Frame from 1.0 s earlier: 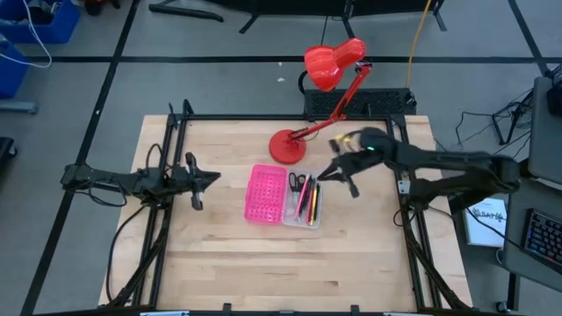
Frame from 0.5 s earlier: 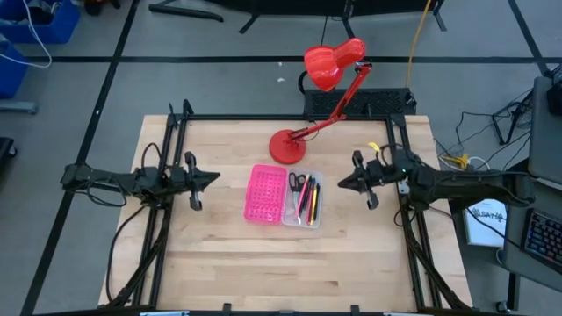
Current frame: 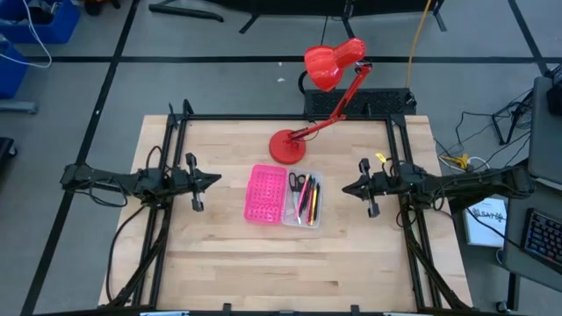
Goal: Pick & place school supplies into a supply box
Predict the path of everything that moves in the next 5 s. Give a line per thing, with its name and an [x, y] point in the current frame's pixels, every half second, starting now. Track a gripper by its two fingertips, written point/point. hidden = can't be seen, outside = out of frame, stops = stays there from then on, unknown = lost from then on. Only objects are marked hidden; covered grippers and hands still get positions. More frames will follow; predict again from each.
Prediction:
robot's left gripper: [221, 176]/[221, 176] [225, 182]/[225, 182] [223, 187]/[223, 187] [221, 188]/[221, 188] [220, 189]/[220, 189] [218, 192]/[218, 193] stops
robot's right gripper: [342, 189]/[342, 189] [344, 190]/[344, 190] [346, 191]/[346, 191] [350, 191]/[350, 191] [355, 191]/[355, 191] stops

